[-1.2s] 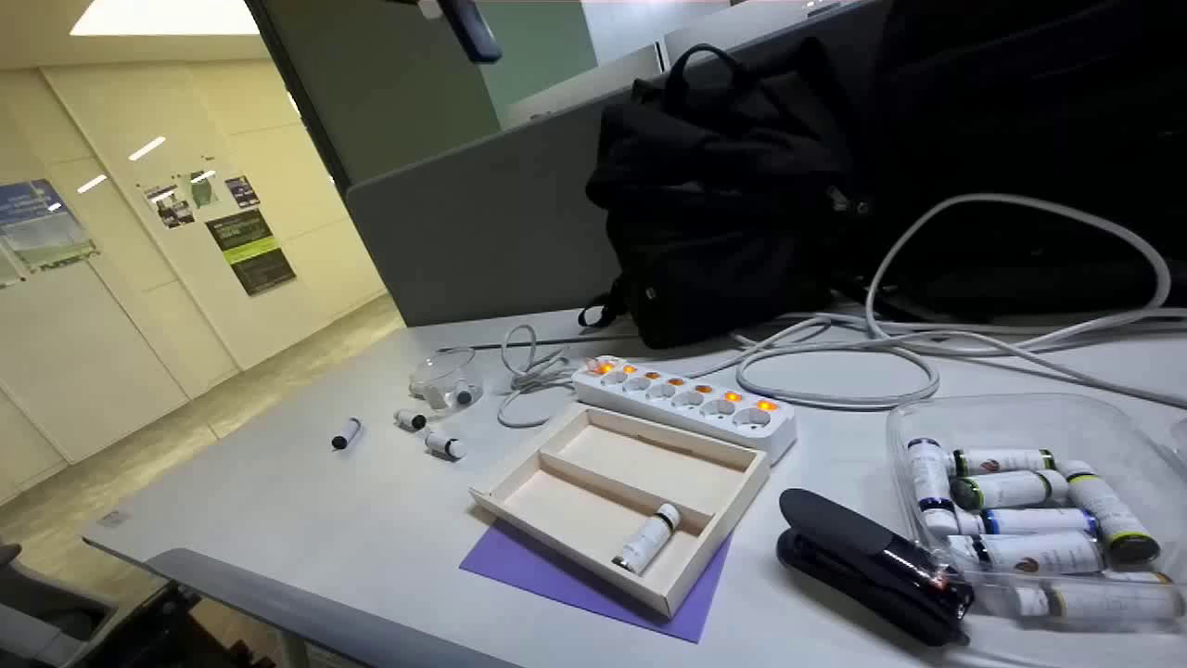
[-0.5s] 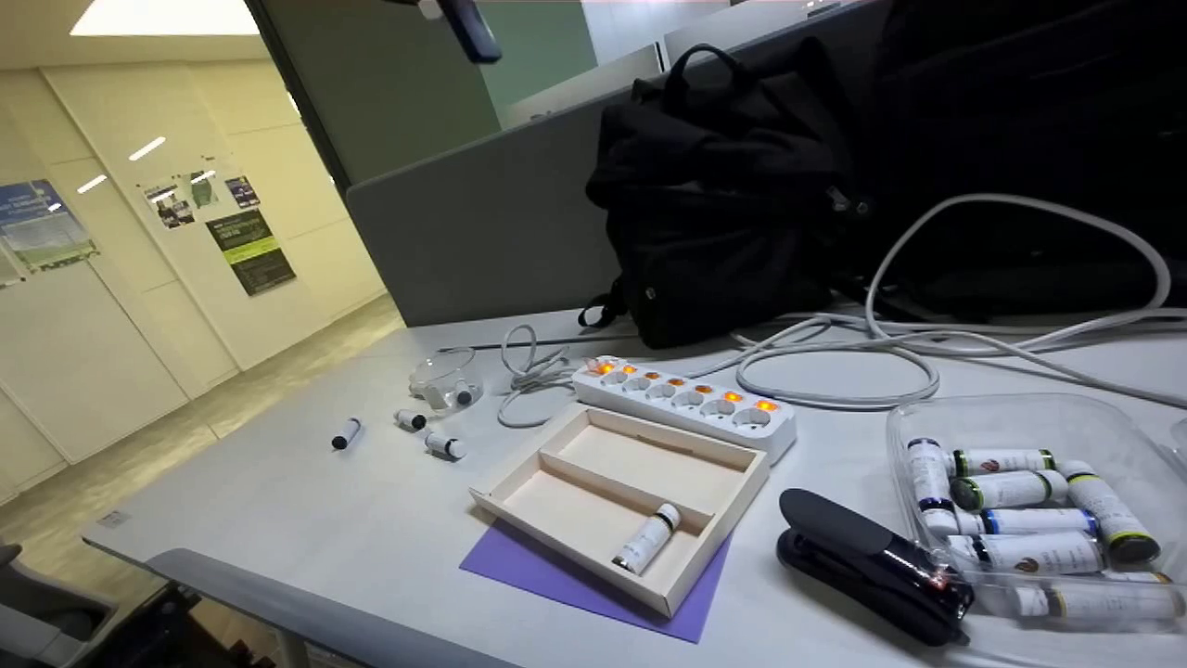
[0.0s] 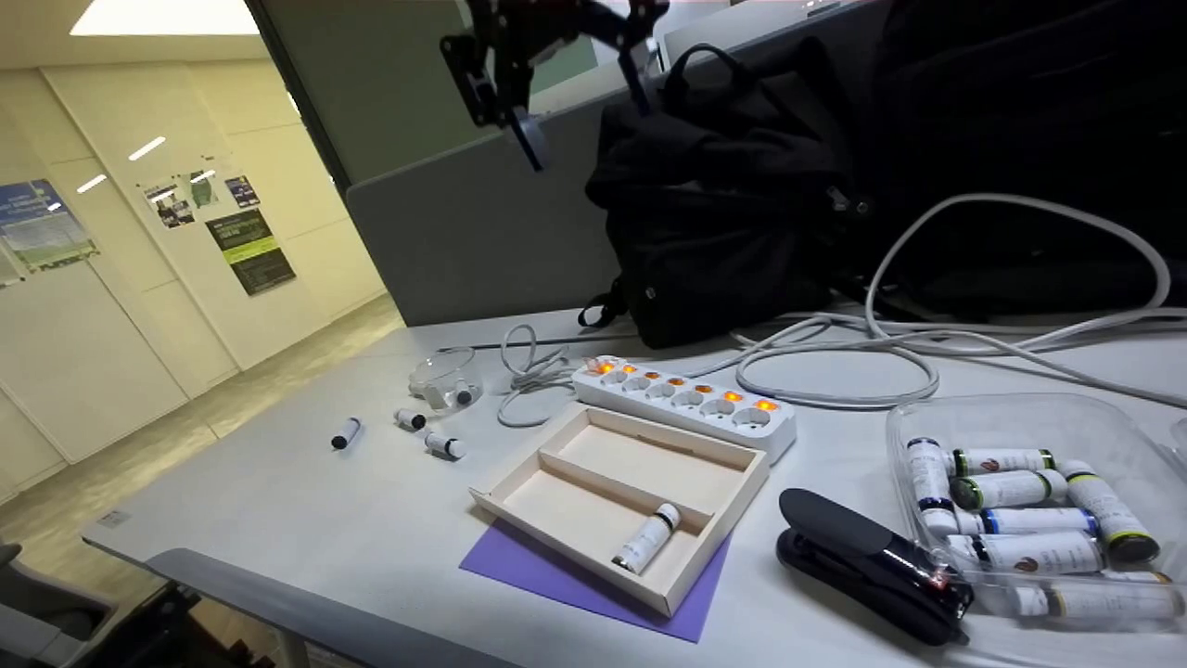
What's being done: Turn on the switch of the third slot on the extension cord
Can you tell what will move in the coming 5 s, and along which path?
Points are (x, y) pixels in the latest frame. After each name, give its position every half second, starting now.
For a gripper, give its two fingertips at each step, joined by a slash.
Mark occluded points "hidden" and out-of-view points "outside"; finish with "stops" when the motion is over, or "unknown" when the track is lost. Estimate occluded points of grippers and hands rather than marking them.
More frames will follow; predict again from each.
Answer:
black robot gripper: (542, 169)/(647, 113) (612, 209)/(628, 200) (639, 245)/(647, 241) (648, 263)/(656, 259) (664, 306)/(671, 304) (688, 334)/(696, 332) (704, 359)/(713, 357) (703, 378)/(713, 376) (702, 387)/(711, 385) stops

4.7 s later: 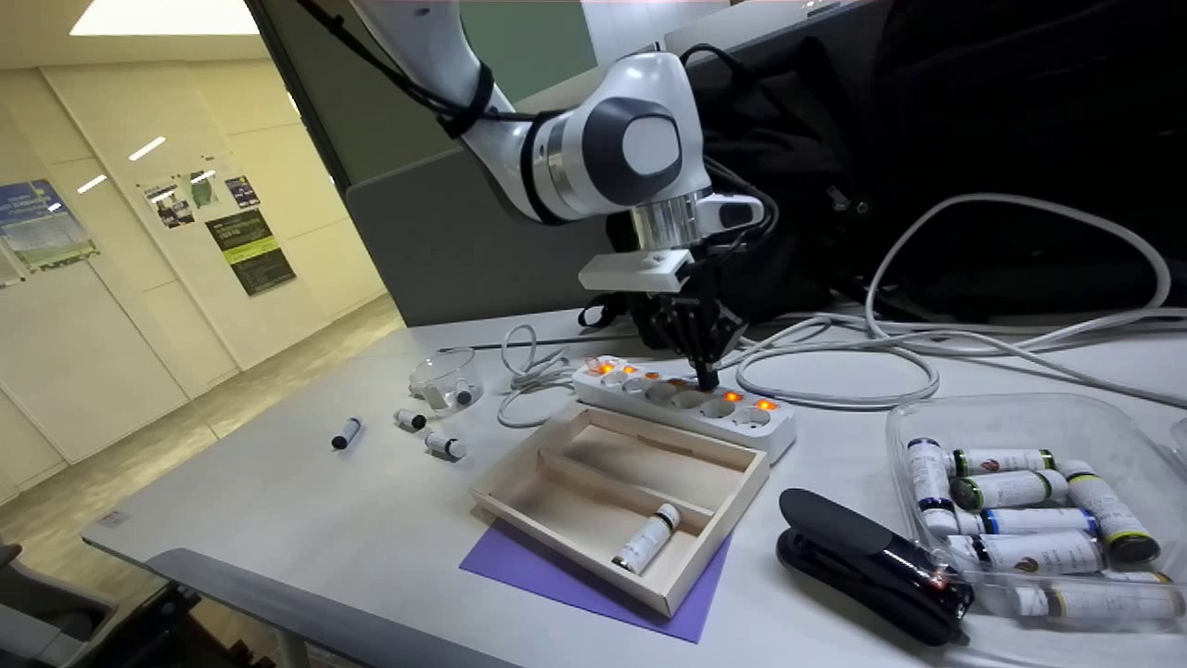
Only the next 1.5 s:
black robot gripper: (705, 392)/(714, 390) (705, 390)/(714, 388) (675, 328)/(707, 323) (637, 252)/(698, 243)

